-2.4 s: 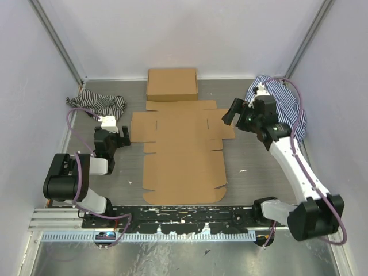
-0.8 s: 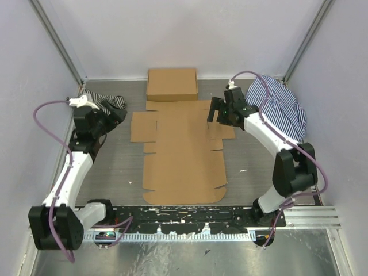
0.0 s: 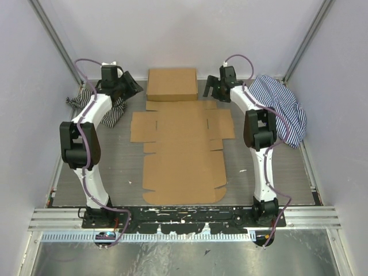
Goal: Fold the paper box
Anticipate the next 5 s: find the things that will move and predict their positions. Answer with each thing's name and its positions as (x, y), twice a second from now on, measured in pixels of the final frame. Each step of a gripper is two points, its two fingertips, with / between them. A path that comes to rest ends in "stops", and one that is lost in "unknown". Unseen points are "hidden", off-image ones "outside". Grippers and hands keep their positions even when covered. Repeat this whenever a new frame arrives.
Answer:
flat brown cardboard box blank: (183, 151) (182, 151) (182, 152) (181, 153) (181, 154) (181, 157) (181, 158) (182, 159) (182, 160) (185, 162) (186, 162)
robot's left gripper: (135, 93)/(141, 89) (136, 100)/(143, 96) (138, 104)/(144, 101) (140, 107)/(145, 104) (142, 108)/(147, 106) (147, 105)/(147, 105) (151, 104)/(151, 104) (152, 105)/(152, 105) (151, 107)/(151, 107) (156, 108)/(156, 108) (158, 108)/(160, 108)
robot's right gripper: (204, 96)/(219, 100) (201, 99)/(216, 102) (200, 99)/(215, 102) (199, 100)/(213, 103) (199, 101)/(213, 104) (201, 103)/(215, 107) (202, 105)/(217, 109) (202, 106)/(217, 109) (199, 101)/(213, 105) (190, 102)/(202, 106) (194, 107)/(208, 110)

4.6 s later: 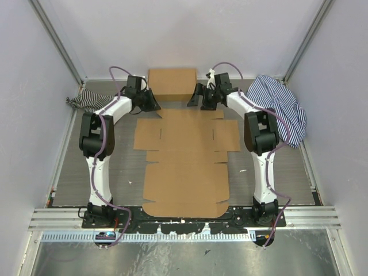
robot's left gripper: (158, 109)/(159, 108) (158, 107)/(159, 107) (157, 107)/(159, 107) (157, 107)/(159, 107) (157, 107)/(159, 107) (159, 107)/(161, 106) (163, 108)/(165, 108) (162, 112)/(164, 111) (150, 102)/(154, 100) (145, 151)/(150, 148) (141, 156)/(149, 151)
robot's right gripper: (189, 105)/(201, 109) (201, 104)/(216, 109) (212, 108)/(227, 114) (206, 110)/(220, 114) (198, 107)/(211, 111) (190, 108)/(204, 111) (190, 110)/(203, 114) (189, 110)/(202, 113) (199, 100)/(215, 104) (208, 140)/(226, 142) (209, 150)/(227, 153)

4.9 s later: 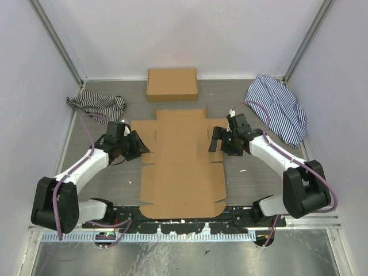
robot's left gripper: (141, 155)/(148, 150) (141, 160)/(149, 155) (140, 159)/(148, 154) (139, 158)/(147, 154) (144, 157)/(151, 154) (146, 154)/(153, 151) (155, 148)/(162, 146) (164, 154)/(171, 152) (168, 153)/(174, 151) stops
robot's right gripper: (210, 150)/(228, 154) (209, 152)/(227, 156) (209, 153)/(226, 156) (208, 153)/(226, 157) (208, 153)/(225, 157) (208, 153)/(225, 157) (208, 152)/(226, 154) (200, 150)/(217, 152) (196, 146)/(214, 148) (207, 150)/(226, 153) (202, 151)/(219, 154)

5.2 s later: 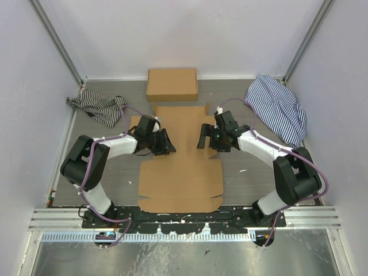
flat brown cardboard box blank: (181, 160) (181, 160) (181, 161) (178, 162) (178, 163) (178, 163) (177, 162) (177, 162) (178, 156) (180, 148) (180, 153)
robot's left gripper: (169, 153)/(175, 151) (170, 153)/(175, 151) (170, 153)/(175, 151) (163, 146)/(171, 144) (144, 114)/(152, 110) (142, 105)/(150, 102) (138, 107)/(145, 104) (137, 109)/(144, 106) (135, 103)/(142, 99) (131, 95)/(139, 91) (134, 102)/(142, 99)
robot's right gripper: (198, 147)/(215, 150) (190, 148)/(207, 150) (188, 149)/(204, 151) (189, 127)/(207, 127) (199, 99)/(214, 100) (199, 99)/(209, 100) (197, 104)/(204, 105) (200, 107)/(200, 107) (206, 98)/(206, 98) (212, 97)/(212, 97) (213, 105)/(213, 105)

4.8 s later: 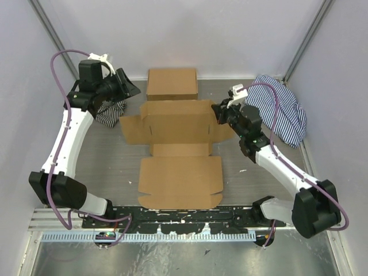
flat brown cardboard box blank: (180, 152) (181, 155) (183, 160) (184, 160) (183, 151) (187, 150) (189, 153) (190, 155) (189, 155) (190, 161) (190, 162)
robot's left gripper: (131, 94)/(139, 91) (139, 110)/(147, 108) (141, 114)/(141, 114) (141, 121)/(141, 121) (144, 106)/(144, 106) (150, 117)/(150, 117) (150, 126)/(150, 126) (151, 126)/(151, 126) (150, 123)/(151, 124) (143, 120)/(145, 121) (145, 134)/(145, 134)
robot's right gripper: (213, 105)/(213, 105) (211, 109)/(212, 109) (210, 109)/(213, 108) (213, 108)/(221, 106) (213, 110)/(225, 108) (211, 108)/(226, 103) (210, 101)/(224, 96) (211, 102)/(217, 98) (213, 104)/(213, 103) (217, 112)/(218, 112) (217, 113)/(218, 113)

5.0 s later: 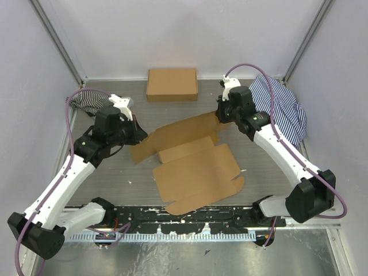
robot's left gripper: (146, 134)/(146, 134) (157, 142)/(157, 142) (156, 135)/(156, 135) (157, 132)/(157, 132) (147, 135)/(148, 135) (167, 119)/(173, 121) (173, 119)/(179, 122) (176, 119)/(182, 123) stops
robot's right gripper: (217, 113)/(218, 113) (217, 116)/(217, 116) (217, 119)/(217, 119) (217, 119)/(218, 119) (217, 116)/(218, 116) (217, 117)/(217, 117) (217, 117)/(218, 117) (216, 124)/(219, 124) (221, 122)/(227, 121) (249, 111)/(256, 113) (236, 107)/(241, 108)

